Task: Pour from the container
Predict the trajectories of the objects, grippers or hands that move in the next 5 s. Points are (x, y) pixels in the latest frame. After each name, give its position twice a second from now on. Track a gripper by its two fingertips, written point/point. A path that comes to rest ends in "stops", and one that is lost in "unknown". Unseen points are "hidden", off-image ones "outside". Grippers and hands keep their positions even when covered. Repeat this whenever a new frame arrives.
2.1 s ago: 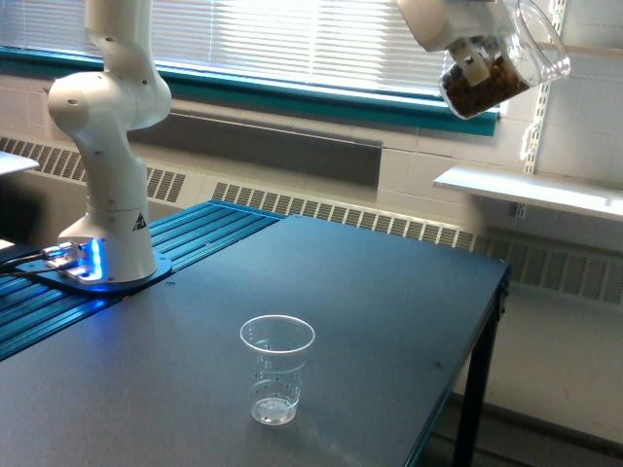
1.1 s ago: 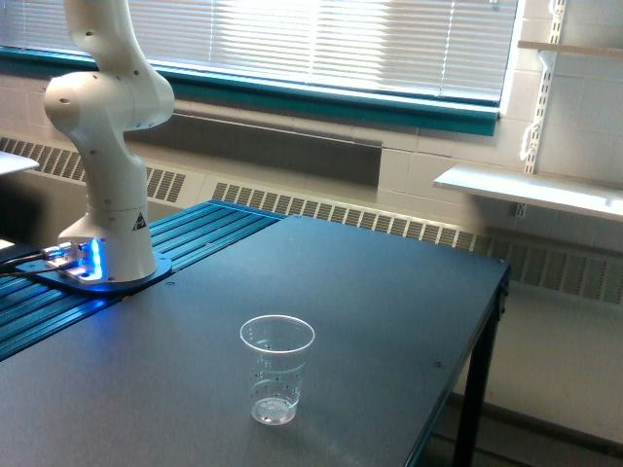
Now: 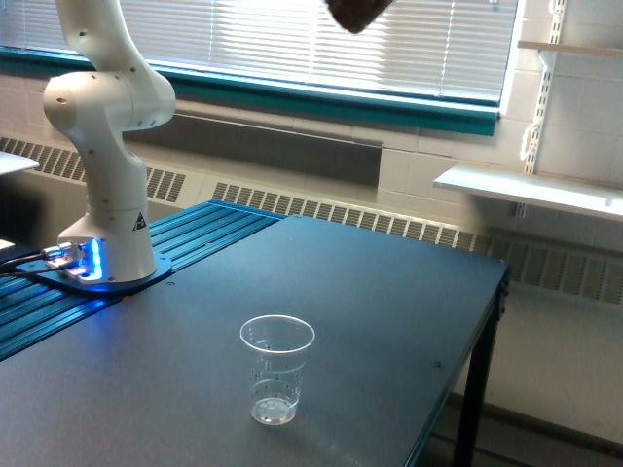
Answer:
clear plastic container: (369, 1) (339, 8) (323, 21) (313, 39) (311, 61) (315, 79) (305, 90) (293, 99) (287, 110) (290, 129) (290, 138)
brown almonds: (358, 7) (325, 22) (307, 40) (295, 59) (292, 82) (294, 100) (285, 108) (275, 115) (271, 124) (276, 142) (276, 149)
gripper: outside (340, 12)/(345, 13) (322, 38)/(327, 38) (309, 61)/(314, 62) (305, 83)/(310, 84) (312, 109)/(318, 110) (303, 116)/(309, 117) (285, 121)/(290, 123) (278, 131)/(284, 132) (285, 147)/(290, 148) (285, 158)/(290, 159)

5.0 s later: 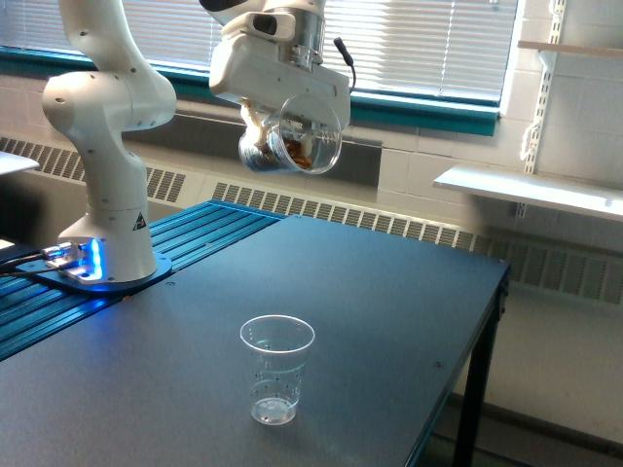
clear plastic container: (290, 138) (282, 143) (275, 149) (273, 161) (270, 168) (270, 178) (271, 188) (271, 195) (268, 204) (265, 209) (263, 212)
brown almonds: (276, 149) (268, 154) (261, 160) (259, 170) (257, 177) (257, 187) (258, 195) (257, 202) (255, 211) (252, 215) (250, 218)
gripper: (285, 158)/(290, 159) (278, 161)/(283, 162) (271, 165)/(275, 167) (268, 175)/(273, 177) (266, 182)/(270, 183) (265, 191)/(269, 192) (266, 202)/(271, 204) (265, 206)/(270, 208) (263, 215)/(268, 216) (258, 222)/(262, 224) (253, 224)/(258, 226)

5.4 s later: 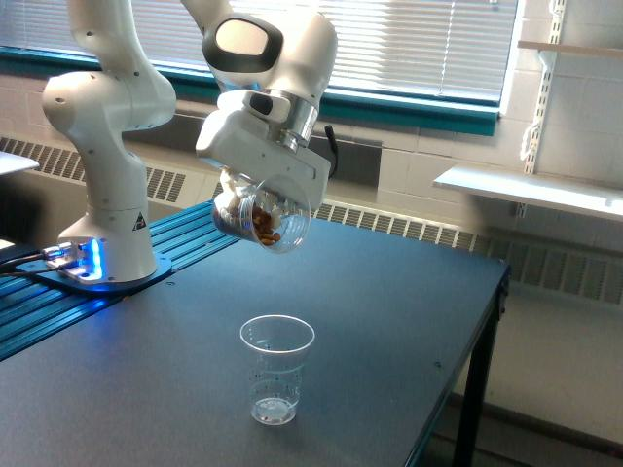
clear plastic container: (262, 214) (260, 222) (257, 228) (258, 229) (259, 230) (261, 232) (261, 232) (269, 229) stops
brown almonds: (249, 220) (247, 227) (244, 233) (247, 236) (250, 239) (253, 242) (255, 242) (263, 241) (268, 246) (270, 257) (272, 279)
gripper: (255, 224)/(259, 226) (254, 231)/(258, 233) (251, 235)/(255, 237) (247, 240)/(251, 242) (252, 239)/(257, 241) (252, 237)/(257, 240) (253, 237)/(257, 239) (259, 233)/(263, 236) stops

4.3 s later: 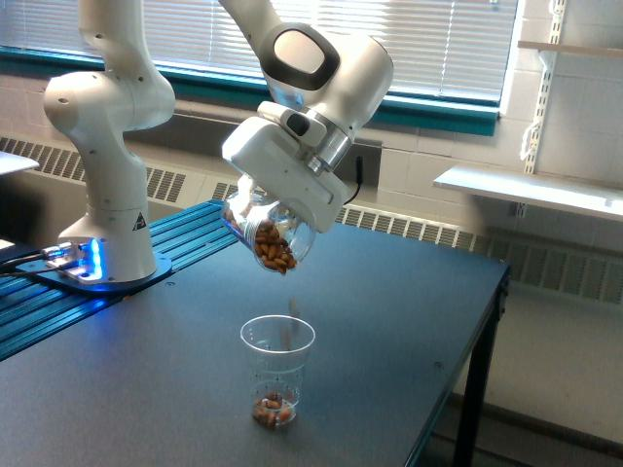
brown almonds: (269, 249) (271, 270) (273, 292) (275, 315) (276, 338) (277, 361) (277, 381) (277, 396) stops
gripper: (261, 232)/(265, 235) (261, 231)/(264, 234) (262, 231)/(265, 234) (261, 229)/(265, 232) (265, 229)/(268, 232) (265, 228)/(269, 231) (267, 228)/(270, 231) (268, 227)/(271, 230) stops

